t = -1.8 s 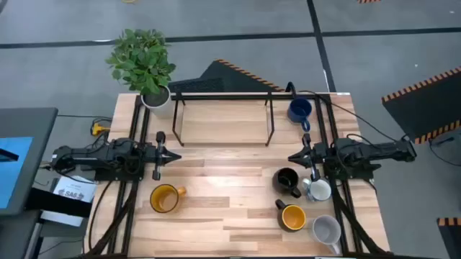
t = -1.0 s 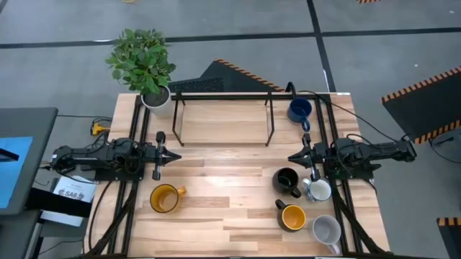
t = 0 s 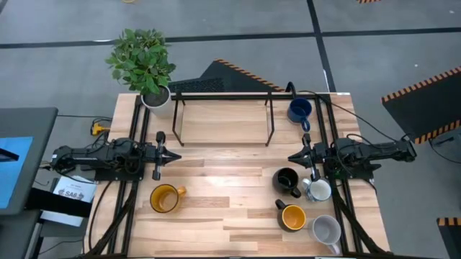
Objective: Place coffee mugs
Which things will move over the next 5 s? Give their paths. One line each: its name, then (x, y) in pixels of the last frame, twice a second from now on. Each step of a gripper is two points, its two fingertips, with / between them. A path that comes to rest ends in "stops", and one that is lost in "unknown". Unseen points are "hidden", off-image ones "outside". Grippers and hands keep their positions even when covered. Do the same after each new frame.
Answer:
robot's right gripper: (288, 160)/(288, 158) (288, 160)/(288, 158) (288, 160)/(288, 158) (288, 160)/(288, 158) (288, 160)/(288, 158) (288, 160)/(288, 158) (333, 115)/(332, 114) (304, 100)/(309, 98) (304, 102)/(314, 105) (301, 110)/(311, 113) (304, 112)/(310, 114)

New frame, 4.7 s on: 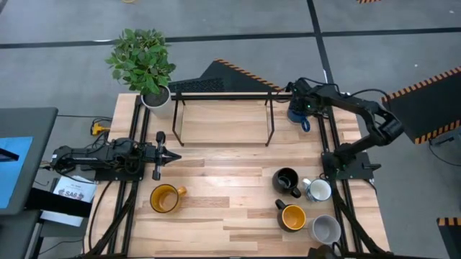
blue mug: (300, 112) (299, 101) (298, 89) (271, 79) (241, 107) (244, 119) (247, 113) stops
robot's right gripper: (301, 111)/(312, 114) (307, 112)/(308, 113) (312, 96)/(313, 96) (279, 74)/(280, 74) (245, 96)/(246, 95) (242, 109)/(242, 107) (246, 102)/(246, 101) (245, 105)/(244, 100) (244, 105)/(244, 101) (241, 105)/(243, 95) (240, 108)/(242, 97)

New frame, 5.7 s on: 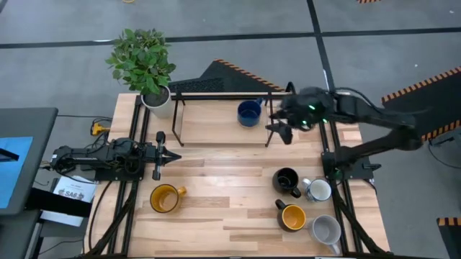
amber glass mug: (166, 199) (166, 199) (166, 199) (166, 199) (166, 199) (165, 198) (191, 162) (217, 123) (222, 115) (226, 111) (228, 112)
robot's left gripper: (182, 158)/(182, 158) (175, 146)/(175, 146) (172, 155)/(171, 157) (161, 177)/(159, 184) (168, 181)/(166, 188) (166, 185)/(165, 190) (187, 159)/(187, 159) (216, 112)/(216, 112) (218, 106)/(218, 106) (221, 105)/(222, 105) (220, 102)/(223, 104)

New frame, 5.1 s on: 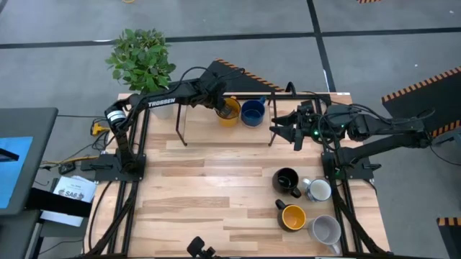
all-black mug: (286, 182) (286, 182) (286, 182) (286, 182) (286, 182) (286, 182) (286, 182) (266, 172) (239, 153) (225, 152) (222, 161)
robot's left gripper: (220, 102)/(223, 104) (223, 91)/(228, 95) (218, 98)/(221, 103) (189, 122)/(189, 129) stops
robot's right gripper: (270, 128)/(272, 120) (270, 128)/(272, 120) (270, 128)/(272, 120) (269, 127)/(271, 120) (279, 160)/(284, 153) (289, 176)/(297, 169) (287, 177)/(295, 170) (276, 167)/(277, 166) (238, 135)/(239, 134) (231, 142)/(231, 141) (228, 152)/(229, 151)

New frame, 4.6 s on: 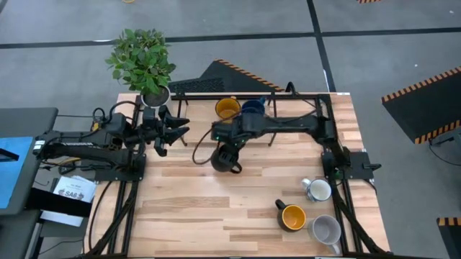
all-black mug: (225, 160) (221, 162) (220, 163) (218, 162) (218, 160) (218, 160) (217, 160) (215, 158) (213, 156) (208, 139) (202, 120)
robot's left gripper: (189, 120)/(189, 127) (189, 120)/(189, 127) (189, 120)/(189, 127) (189, 120)/(189, 127) (189, 121)/(189, 127) (197, 127)/(198, 133) (207, 145)/(211, 150) (208, 152)/(212, 156) (209, 149)/(209, 149) (190, 107)/(190, 107) (195, 106)/(195, 106)
robot's right gripper: (230, 147)/(230, 146) (225, 152)/(226, 151) (225, 154)/(226, 152) (221, 158)/(226, 151) (223, 150)/(229, 141) (258, 136)/(265, 126) (270, 134)/(278, 127) (268, 135)/(276, 128) (267, 135)/(275, 128) (267, 133)/(275, 126) (265, 131)/(273, 125)

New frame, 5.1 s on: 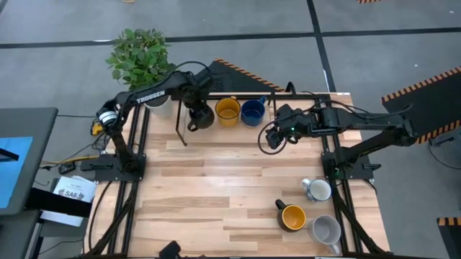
robot's left gripper: (196, 107)/(196, 107) (199, 103)/(199, 103) (198, 105)/(198, 105) (198, 103)/(199, 104) (197, 100)/(199, 106) (198, 87)/(202, 94) (216, 97)/(218, 103) (196, 116)/(196, 124) stops
robot's right gripper: (265, 131)/(273, 125) (265, 131)/(273, 125) (263, 130)/(271, 124) (263, 130)/(271, 124) (263, 130)/(271, 124) (263, 130)/(271, 123) (263, 130)/(271, 124) (259, 129)/(266, 121) (256, 127)/(263, 120) (262, 161)/(266, 153) (306, 198)/(315, 191)

